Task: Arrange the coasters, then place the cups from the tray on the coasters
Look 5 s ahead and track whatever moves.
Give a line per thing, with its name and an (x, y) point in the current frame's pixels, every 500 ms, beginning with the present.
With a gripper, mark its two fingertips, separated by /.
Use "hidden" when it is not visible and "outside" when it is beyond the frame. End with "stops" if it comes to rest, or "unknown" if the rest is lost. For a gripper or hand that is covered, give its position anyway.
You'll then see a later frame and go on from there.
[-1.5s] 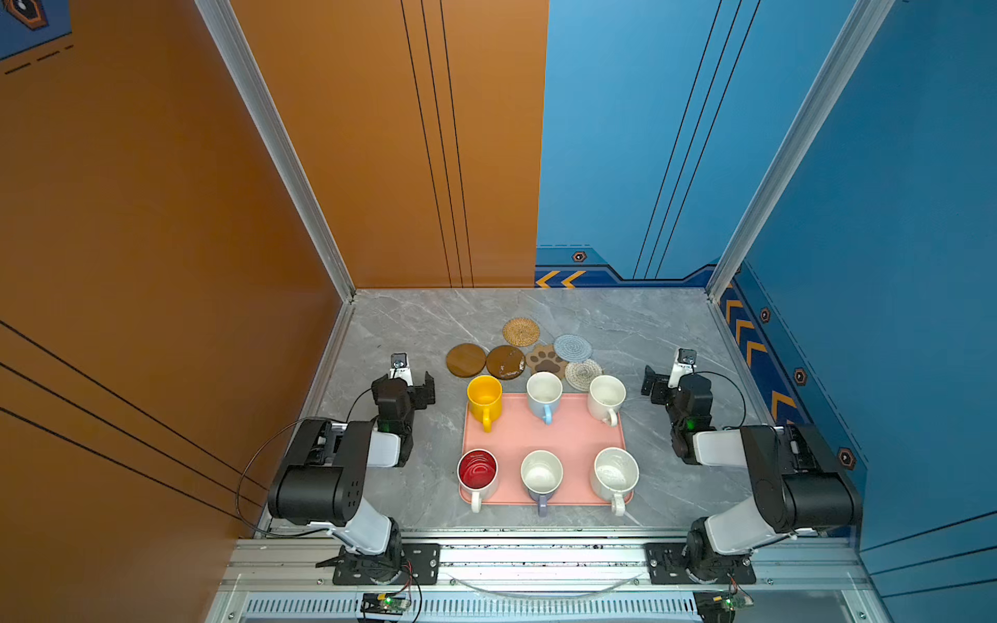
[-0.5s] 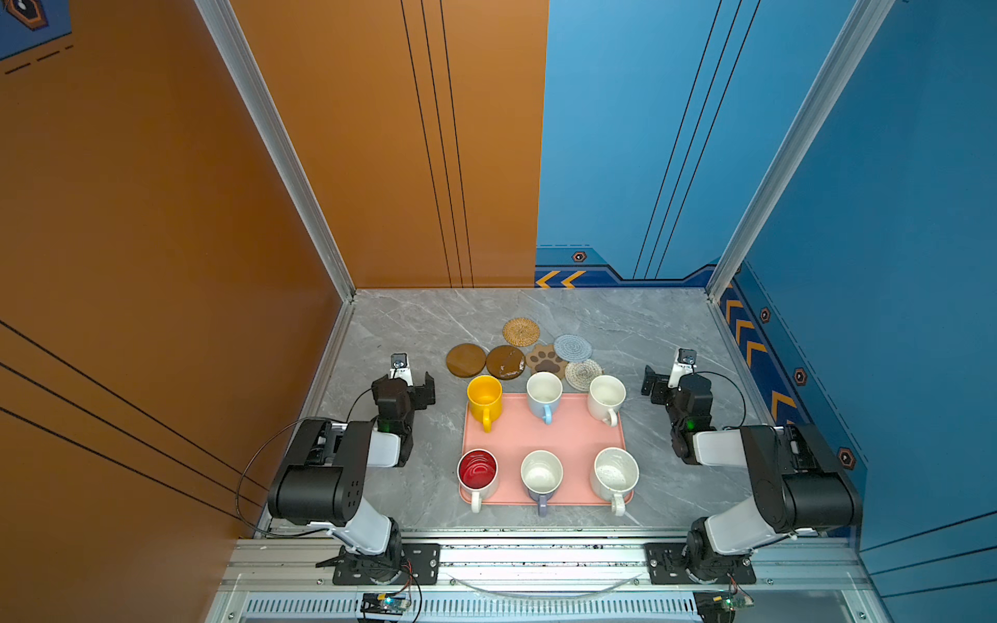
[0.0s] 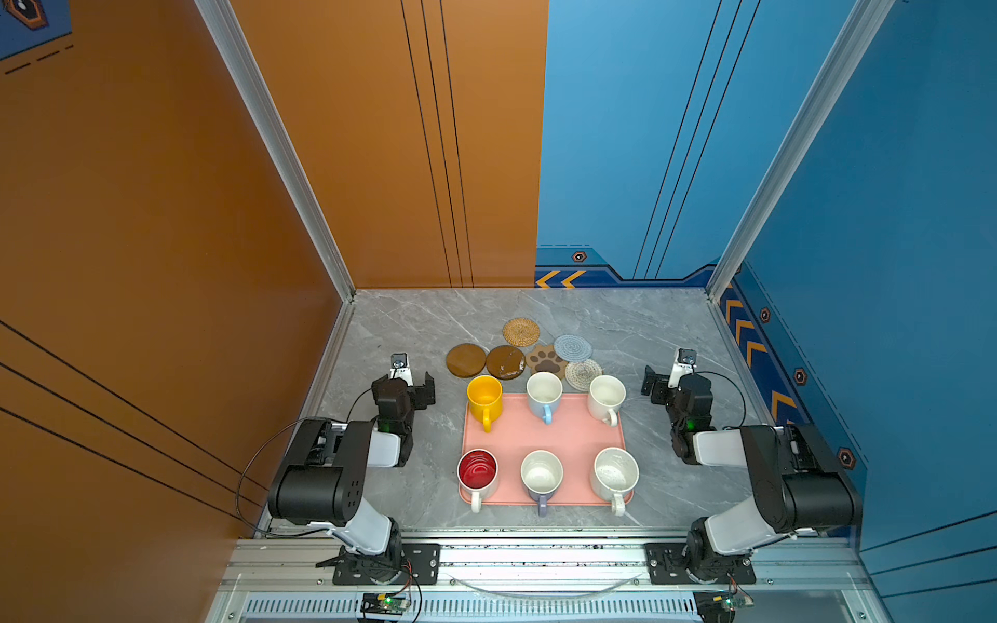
robot's left gripper: (390, 376)/(427, 375) (390, 374)/(427, 373) (393, 352)/(430, 349) (416, 354)/(449, 350) (432, 359)/(464, 356) (446, 359)/(479, 358) (459, 363)/(492, 364) stops
robot's right gripper: (649, 368)/(688, 373) (654, 368)/(693, 375) (656, 340)/(691, 346) (614, 336)/(643, 338) (585, 341)/(609, 343) (578, 341)/(600, 345) (581, 342)/(599, 348) (581, 342)/(596, 349) (579, 341)/(589, 348) (581, 345)/(583, 346) (584, 341)/(585, 341)

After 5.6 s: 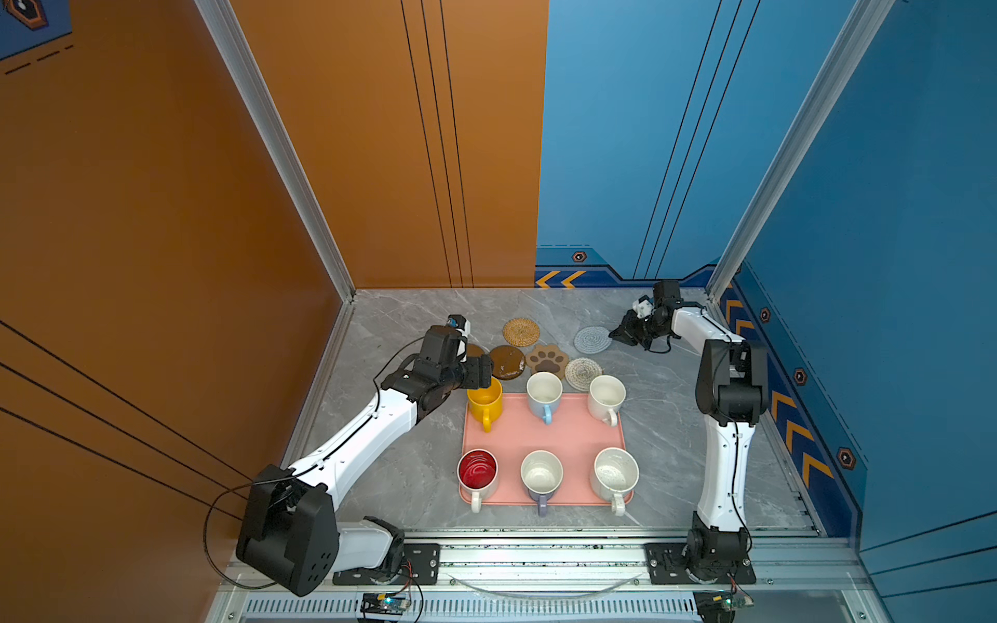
light blue coaster: (592, 340) (621, 357) (631, 360) stops
plain brown wooden coaster: (466, 360) (466, 360) (466, 360) hidden (466, 360) (466, 360) (463, 361) (456, 361) (447, 360) (442, 360) (437, 360)
robot's left gripper: (461, 363)/(493, 365) (464, 364)/(497, 366) (465, 365)/(498, 367) (454, 348)/(490, 352) (452, 340)/(484, 347) (455, 345)/(484, 352) (458, 350)/(486, 356) (452, 353)/(478, 356) (443, 352)/(468, 354) (431, 354)/(456, 355) (432, 346)/(460, 347)
robot's right gripper: (612, 336)/(612, 336) (643, 359)/(643, 359) (653, 364)/(653, 364) (656, 349)/(668, 358) (635, 346)/(653, 355) (635, 355)/(654, 366) stops

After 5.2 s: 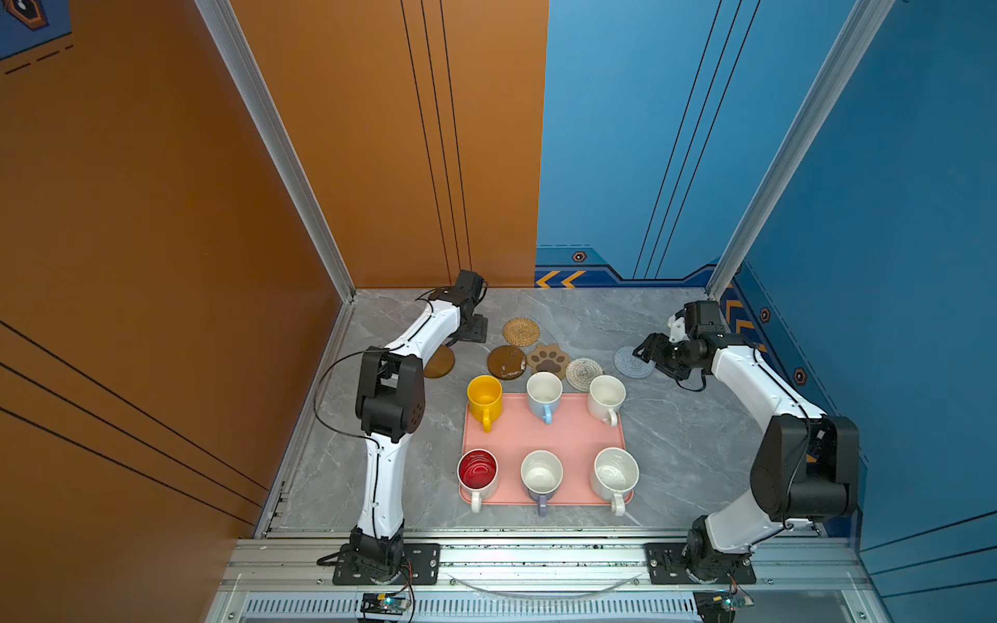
glossy dark brown coaster: (506, 361) (506, 361) (506, 362) (499, 363) (486, 364) (477, 364) stops
robot's left gripper: (450, 333)/(479, 336) (495, 332)/(526, 340) (501, 344)/(531, 355) (499, 351)/(524, 359) (491, 352)/(514, 359) (468, 352)/(491, 358) (468, 337)/(495, 344) (509, 323)/(519, 325) (516, 336)/(521, 336) (515, 343)/(515, 343) (511, 357)/(511, 357)
robot's right gripper: (636, 353)/(656, 365) (634, 359)/(654, 370) (634, 362)/(654, 374) (633, 360)/(652, 372) (631, 359)/(651, 370) (630, 359)/(650, 371) (629, 359)/(649, 371) (630, 359)/(647, 370) (628, 359)/(645, 370) (627, 359)/(643, 369) (611, 357)/(624, 364)

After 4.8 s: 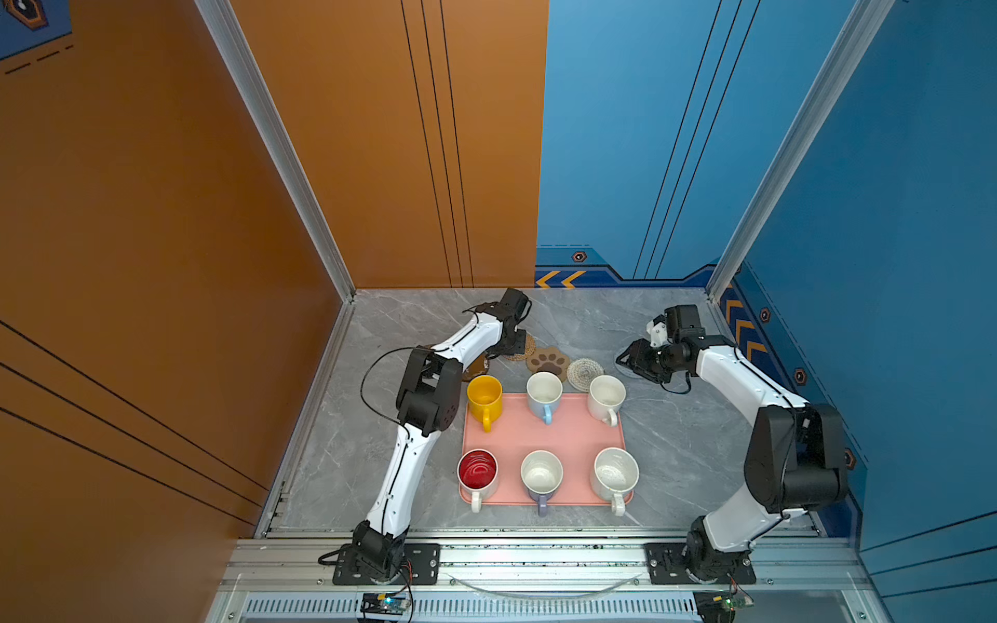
tan woven coaster: (517, 346) (515, 356) (511, 365) (511, 366) (511, 366) (511, 366) (511, 365) (513, 359) stops
robot's right gripper: (619, 361)/(634, 369) (605, 352)/(614, 356) (597, 366)/(597, 366) (593, 372)/(593, 372) (591, 366)/(591, 366) (596, 356)/(597, 356) (597, 352)/(598, 352) (587, 344)/(589, 345) (561, 349)/(561, 350) (554, 367)/(554, 367) (557, 368)/(557, 369)

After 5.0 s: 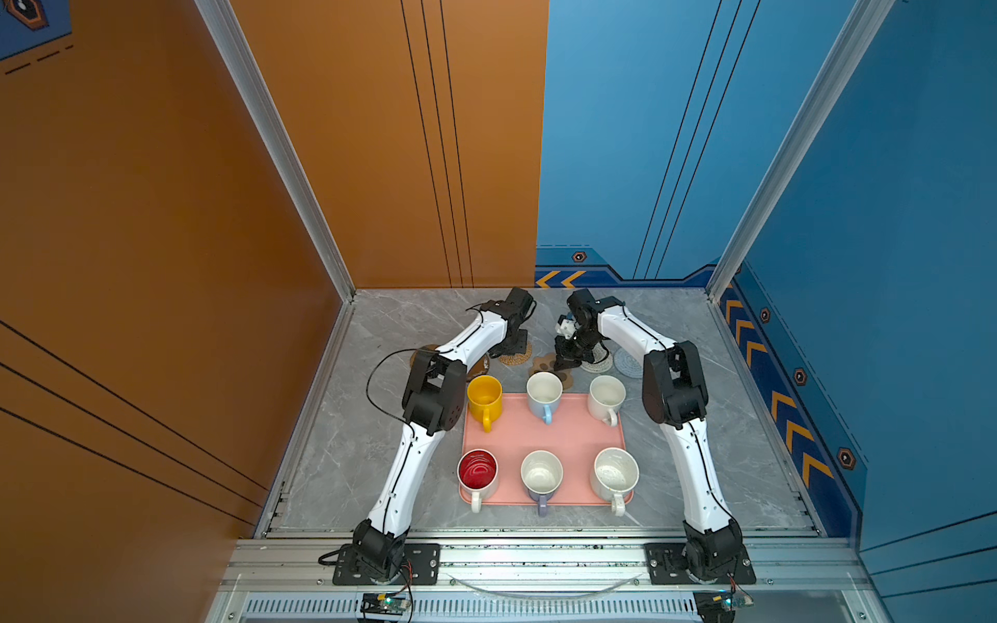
robot's left gripper: (508, 350)/(509, 350) (508, 351)/(508, 351) (508, 351)/(508, 351) (508, 351)/(508, 351) (507, 349)/(509, 349) (509, 338)/(511, 338) (483, 320)/(485, 320) (443, 361)/(445, 361) (457, 367)/(458, 367) (456, 376)/(457, 376) (457, 378)/(458, 378)
robot's right gripper: (557, 368)/(557, 368) (559, 364)/(559, 364) (562, 354)/(562, 355) (563, 351)/(563, 351) (563, 351)/(563, 351) (566, 346)/(567, 346) (620, 333)/(620, 333) (637, 361)/(637, 361) (626, 370)/(626, 371) stops

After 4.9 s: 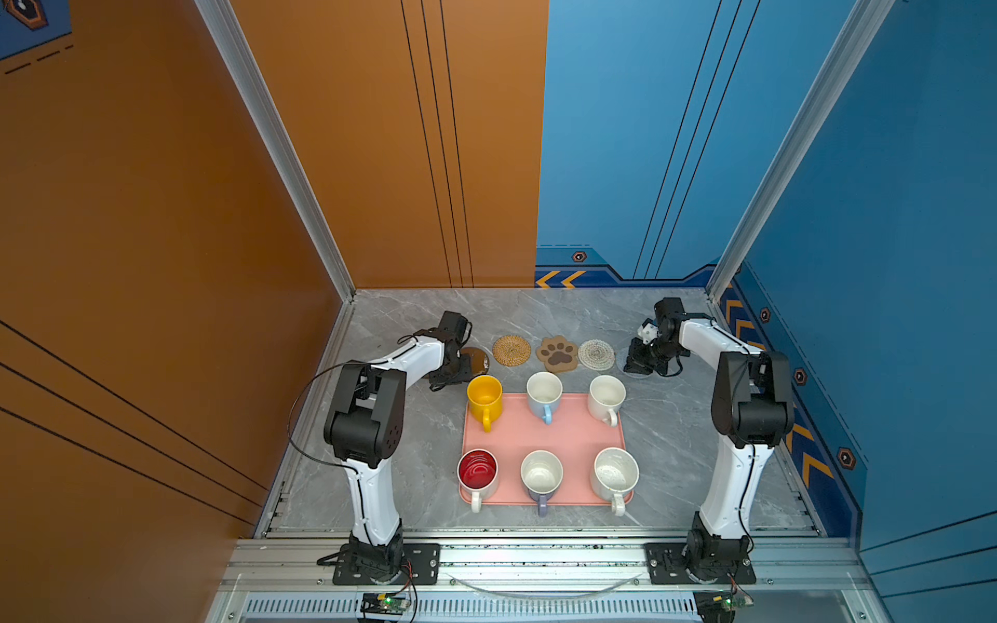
robot's left gripper: (457, 379)/(458, 379) (461, 374)/(462, 374) (465, 365)/(465, 365) (463, 355)/(464, 355) (442, 340)/(444, 340) (409, 375)/(416, 372) (414, 382)/(422, 379) (417, 380)/(424, 377) (424, 370)/(432, 367) (429, 368)/(436, 365) (425, 343)/(439, 338)

